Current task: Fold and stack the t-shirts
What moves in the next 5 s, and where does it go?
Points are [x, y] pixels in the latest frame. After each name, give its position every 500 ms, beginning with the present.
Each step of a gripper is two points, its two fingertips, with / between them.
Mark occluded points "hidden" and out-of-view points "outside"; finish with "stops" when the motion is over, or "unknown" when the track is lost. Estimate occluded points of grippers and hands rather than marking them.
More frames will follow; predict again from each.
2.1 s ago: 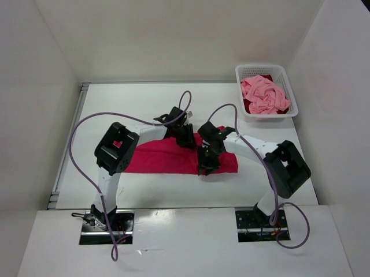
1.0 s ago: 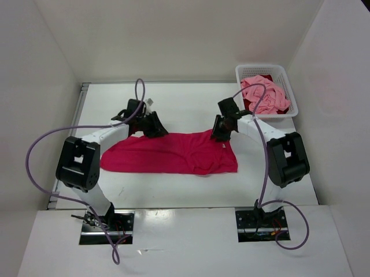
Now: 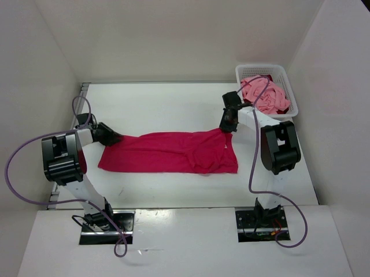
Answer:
crimson t-shirt: [172, 152] [172, 152] [172, 152] [167, 148] [154, 140] [152, 137] [150, 136] [150, 135] [150, 132] [149, 132] [165, 132]
robot's left gripper: [120, 139]/[121, 136] [110, 132]/[113, 127] [131, 132]/[132, 131] [122, 142]/[123, 141] [116, 147]/[124, 133] [136, 134]/[138, 132] [137, 135]/[138, 135] [145, 139]/[147, 138] [148, 142]/[150, 141] [129, 135]/[133, 132] [133, 141]/[137, 139]
robot's right gripper: [224, 132]/[224, 132] [220, 131]/[226, 133] [216, 131]/[216, 131] [208, 150]/[208, 150] [181, 109]/[181, 109] [173, 89]/[173, 90] [199, 125]/[199, 125] [191, 112]/[191, 112] [189, 109]/[194, 111] [156, 151]/[163, 153] [169, 144]/[169, 144]

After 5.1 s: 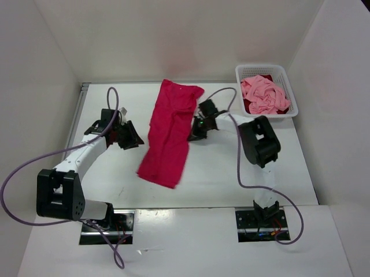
crimson t-shirt: [171, 133] [177, 133] [183, 134] [189, 134] [188, 136] [187, 138] stops
robot's left gripper: [139, 145]/[143, 143] [156, 169]/[160, 168] [175, 177]/[182, 177] [180, 179]/[180, 179] [178, 178]/[178, 178] [171, 183]/[171, 183] [168, 185]/[169, 185] [166, 182]/[166, 182] [181, 167]/[181, 167] [180, 175]/[185, 174] [169, 180]/[176, 179]
robot's right gripper: [188, 140]/[188, 140] [203, 142]/[208, 143] [194, 169]/[199, 169] [196, 173]/[199, 174] [194, 177]/[198, 178] [194, 178]/[194, 178] [188, 185]/[192, 186] [190, 184]/[191, 185] [191, 178]/[192, 178] [204, 177]/[208, 178] [206, 180]/[214, 184]

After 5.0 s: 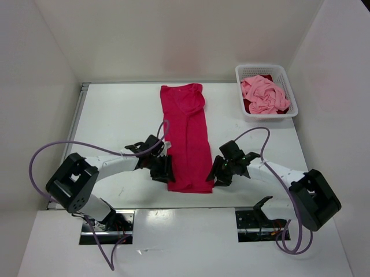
crimson t-shirt: [186, 138] [186, 138] [186, 145] [186, 139] [186, 132] [186, 126] [186, 126] [184, 127] [183, 134] stops
robot's left gripper: [168, 182]/[175, 181] [171, 186]/[176, 185] [172, 188]/[172, 188] [164, 178]/[164, 178] [168, 131]/[168, 131] [165, 130]/[169, 128] [178, 140]/[179, 140] [179, 156]/[179, 156] [180, 162]/[181, 162] [172, 164]/[172, 164] [169, 167]/[170, 167]
robot's right gripper: [206, 181]/[214, 185] [206, 183]/[211, 185] [206, 188]/[207, 188] [205, 181]/[205, 181] [203, 135]/[203, 135] [203, 129]/[207, 131] [203, 124]/[203, 124] [195, 150]/[195, 150] [197, 160]/[197, 160] [184, 146]/[184, 146] [178, 149]/[178, 149]

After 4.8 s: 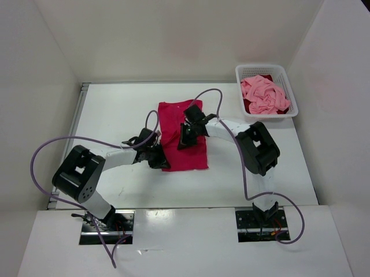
robot's left gripper: [169, 167]/[170, 167] [169, 167]/[169, 167] [165, 169]/[165, 168] [166, 166]/[167, 165] [164, 170]/[166, 169] [166, 149]/[168, 148] [157, 136]/[159, 135] [149, 145]/[159, 138] [156, 172]/[164, 168] [164, 173]/[171, 169] [161, 172]/[166, 169]
robot's right gripper: [178, 149]/[178, 149] [179, 140]/[179, 140] [175, 118]/[175, 118] [175, 145]/[175, 145] [171, 130]/[172, 130] [191, 127]/[192, 127] [202, 133]/[202, 133] [204, 127]/[207, 129] [207, 157]/[213, 161] [199, 165]/[208, 169] [202, 166]/[207, 168]

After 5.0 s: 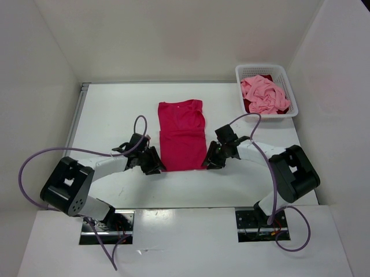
crimson t-shirt: [183, 136] [183, 136] [182, 135] [181, 133] [182, 127] [182, 125] [181, 127] [179, 130] [177, 130] stops
robot's left gripper: [160, 172]/[166, 169] [163, 169]/[163, 169] [158, 171]/[158, 171] [161, 120]/[161, 120] [160, 109]/[161, 109] [164, 109]/[170, 106] [166, 140]/[171, 137] [167, 126]/[173, 122] [159, 122]/[165, 118] [147, 119]/[156, 112] [150, 139]/[158, 134]
robot's right gripper: [202, 166]/[207, 168] [205, 167]/[205, 167] [201, 175]/[201, 175] [204, 120]/[204, 120] [199, 106]/[200, 106] [197, 115]/[197, 115] [191, 135]/[191, 135] [188, 126]/[188, 126] [186, 118]/[186, 118] [184, 109]/[187, 111] [195, 107]/[195, 107]

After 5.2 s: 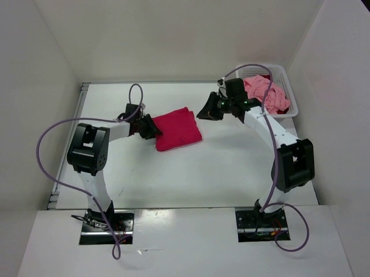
crimson t-shirt: [176, 130] [144, 110] [122, 104] [107, 104] [94, 104] stops
light pink t-shirt: [264, 95] [264, 95] [264, 95] [264, 95] [264, 95] [264, 95] [264, 95] [252, 83] [229, 80] [196, 130] [202, 125]
robot's left gripper: [159, 136]/[161, 134] [145, 108]/[145, 108] [93, 123]/[100, 110] [99, 122]/[104, 114] [169, 141]/[175, 139] [172, 147]/[179, 145] [172, 147]/[179, 146] [169, 136]/[176, 133] [145, 122]/[154, 115] [148, 153]/[159, 147] [144, 159]/[156, 153]
robot's right gripper: [197, 116]/[199, 117] [200, 128]/[202, 129] [200, 132]/[203, 133] [200, 133]/[204, 134] [223, 99]/[223, 99] [258, 90]/[265, 97] [263, 88]/[263, 88] [268, 67]/[268, 67] outside [206, 68]/[206, 68] [215, 83]/[222, 90]

